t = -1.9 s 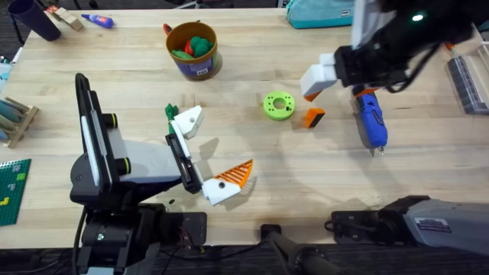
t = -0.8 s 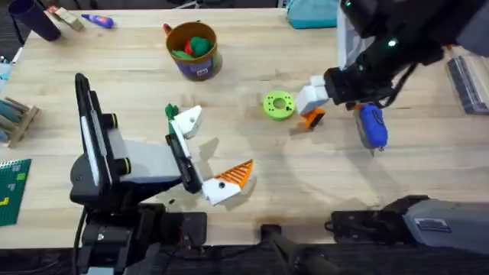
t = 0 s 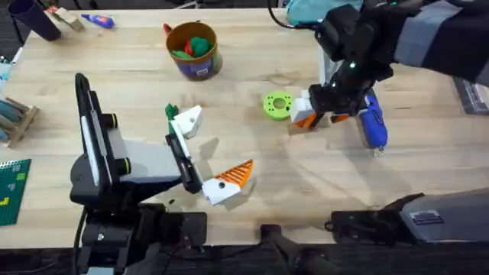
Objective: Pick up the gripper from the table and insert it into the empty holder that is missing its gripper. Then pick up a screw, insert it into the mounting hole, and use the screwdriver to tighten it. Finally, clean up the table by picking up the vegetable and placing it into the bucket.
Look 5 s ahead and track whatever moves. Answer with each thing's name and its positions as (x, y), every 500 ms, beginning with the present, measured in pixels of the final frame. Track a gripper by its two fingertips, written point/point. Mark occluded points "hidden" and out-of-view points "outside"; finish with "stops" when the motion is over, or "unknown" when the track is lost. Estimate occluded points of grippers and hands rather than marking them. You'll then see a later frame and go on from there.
orange gripper finger: (314, 118) (314, 119) (313, 118) (312, 119) (313, 113) (315, 81) (306, 50) (297, 19) (290, 8) (271, 29) (258, 74)
robot's right gripper: (304, 122)/(332, 119) (306, 120)/(328, 117) (311, 115)/(324, 114) (317, 114)/(317, 114) (318, 112)/(318, 112) (325, 82)/(325, 82) (323, 57)/(323, 57) (311, 25)/(311, 25) (301, 9)/(301, 9) (285, 33)/(285, 33) (268, 74)/(268, 74)

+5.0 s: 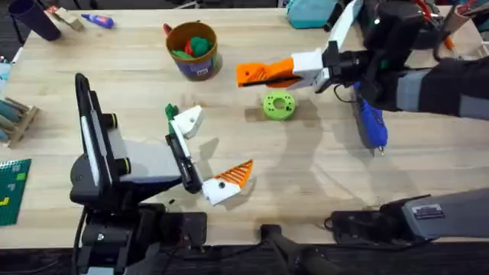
orange gripper finger: (258, 74) (243, 94) (233, 107) (224, 117) (219, 123) (219, 123) (218, 124) (217, 125) (214, 125) (212, 122) (207, 125)
robot's right gripper: (268, 74)/(268, 74) (257, 88)/(257, 88) (245, 104)/(245, 104) (237, 114)/(237, 114) (234, 118)/(234, 118) (234, 118)/(234, 118) (231, 120)/(231, 120) (231, 120)/(231, 120) (228, 119)/(228, 119) (226, 117)/(226, 117) (220, 120)/(220, 120)

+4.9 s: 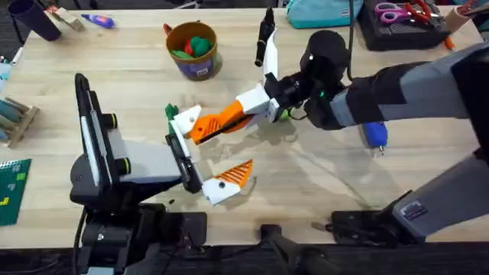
robot's right gripper: (221, 122)/(221, 122) (215, 113)/(215, 113) (214, 112)/(214, 112) (212, 113)/(212, 113) (212, 113)/(212, 113) (212, 113)/(212, 113) (209, 104)/(213, 118) (209, 104)/(213, 118) (213, 100)/(214, 111) (232, 82)/(237, 92) (268, 71)/(294, 64)

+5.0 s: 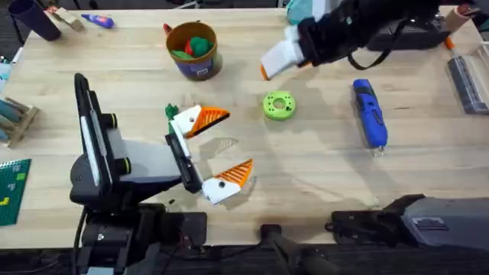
robot's right gripper: (270, 72)/(297, 63) (284, 92)/(311, 75) (284, 113)/(308, 97) (278, 113)/(297, 101) (281, 111)/(295, 103) (282, 110)/(291, 104) (283, 109)/(291, 104) (286, 108)/(292, 105) (285, 110)/(290, 107) (286, 109)/(290, 107) (287, 106)/(289, 105)

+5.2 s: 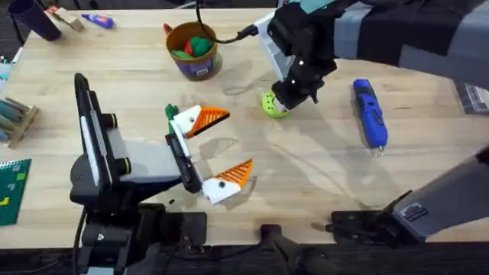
robot's right gripper: (288, 106)/(288, 106) (288, 105)/(288, 105) (288, 92)/(288, 92) (292, 67)/(292, 67) (260, 51)/(260, 51) (215, 81)/(215, 81) (192, 107)/(192, 107) (188, 115)/(188, 115) (189, 115)/(189, 115) (188, 109)/(188, 109) (189, 109)/(189, 109)

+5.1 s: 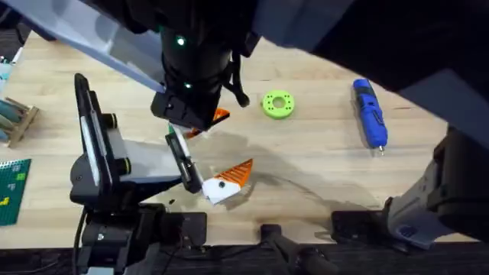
robot's right gripper: (190, 110)/(190, 110) (191, 110)/(191, 110) (191, 112)/(191, 112) (191, 112)/(191, 112) (193, 115)/(193, 115) (193, 116)/(193, 116) (191, 115)/(191, 115) (190, 115)/(190, 115) (188, 124)/(201, 87) (187, 121)/(202, 85) (189, 86)/(215, 49)

